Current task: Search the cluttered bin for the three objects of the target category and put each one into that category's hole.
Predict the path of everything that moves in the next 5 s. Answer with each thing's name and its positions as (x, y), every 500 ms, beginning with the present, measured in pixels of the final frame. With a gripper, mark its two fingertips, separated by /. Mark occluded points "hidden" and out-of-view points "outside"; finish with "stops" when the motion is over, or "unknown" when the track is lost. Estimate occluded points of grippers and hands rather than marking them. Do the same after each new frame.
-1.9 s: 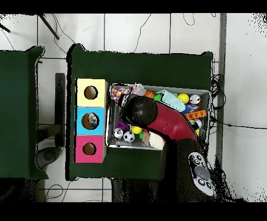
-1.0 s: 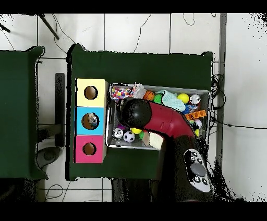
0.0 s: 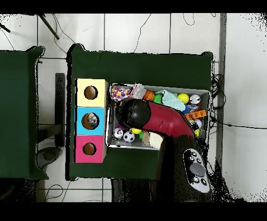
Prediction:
gripper: (126, 106)/(135, 107) (126, 106)/(136, 107) (127, 106)/(136, 107) (128, 106)/(137, 107) (132, 105)/(141, 106) (139, 100)/(147, 102) (141, 104)/(150, 105) (141, 107)/(149, 108) (140, 108)/(148, 109) (141, 109)/(149, 110) (142, 108)/(150, 109)

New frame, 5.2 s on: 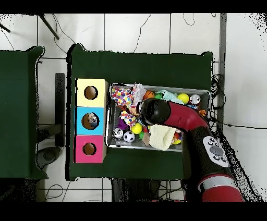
gripper: (143, 107)/(151, 108) (142, 107)/(150, 108) (142, 111)/(150, 111) (141, 118)/(149, 118) (140, 123)/(148, 124) (139, 125)/(147, 126) (140, 124)/(148, 125) (142, 123)/(150, 123) (139, 123)/(147, 124) (136, 122)/(144, 123) (138, 120)/(145, 121)

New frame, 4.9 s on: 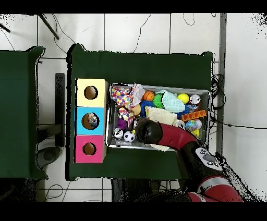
crushed clear plastic bottle: (139, 122) hidden hidden hidden hidden hidden hidden hidden hidden hidden (147, 108)
gripper: (138, 121)/(145, 121) (139, 120)/(146, 120) (141, 120)/(148, 120) (143, 119)/(151, 119) (145, 118)/(152, 118) (145, 117)/(153, 117) (146, 117)/(153, 117) (147, 117)/(153, 117) (146, 116)/(153, 116) (148, 116)/(154, 116) (153, 107)/(154, 107)

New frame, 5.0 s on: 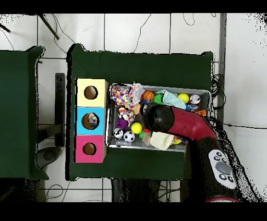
crushed clear plastic bottle: (147, 108) (139, 101) (126, 97) (116, 96) (113, 97) (108, 100) (104, 104) (103, 106) (104, 108) (103, 110) (98, 114)
gripper: (153, 107)/(154, 107) (147, 98)/(147, 98) (130, 95)/(131, 95) (118, 96)/(118, 96) (115, 97)/(116, 97) (110, 101)/(110, 101) (103, 105)/(103, 105) (105, 107)/(105, 107) (106, 108)/(106, 108) (104, 110)/(104, 110) (98, 116)/(98, 116)

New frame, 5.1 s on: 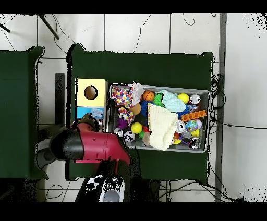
crushed clear plastic bottle: (97, 115) (97, 115) (96, 116) (93, 118) (91, 120) (93, 120) (95, 121) (94, 121) (94, 122) (91, 122) (91, 121)
gripper: (97, 117)/(98, 117) (97, 117)/(98, 117) (97, 118)/(97, 118) (92, 121)/(93, 121) (92, 123)/(92, 123) (92, 123)/(94, 123) (89, 123)/(98, 123) (89, 123)/(98, 123) (88, 124)/(97, 124) (85, 123)/(94, 124) (83, 119)/(92, 120)

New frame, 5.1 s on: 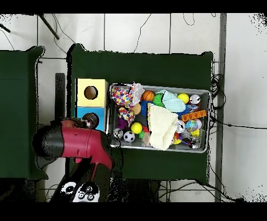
gripper: (84, 118)/(93, 119) (101, 110)/(111, 112) (141, 103)/(150, 107) (167, 108)/(175, 114) (170, 116)/(177, 120) (160, 114)/(168, 117) (157, 110)/(165, 112) (163, 105)/(171, 107) (173, 98)/(181, 100) (175, 95)/(183, 97) (180, 99)/(188, 101)

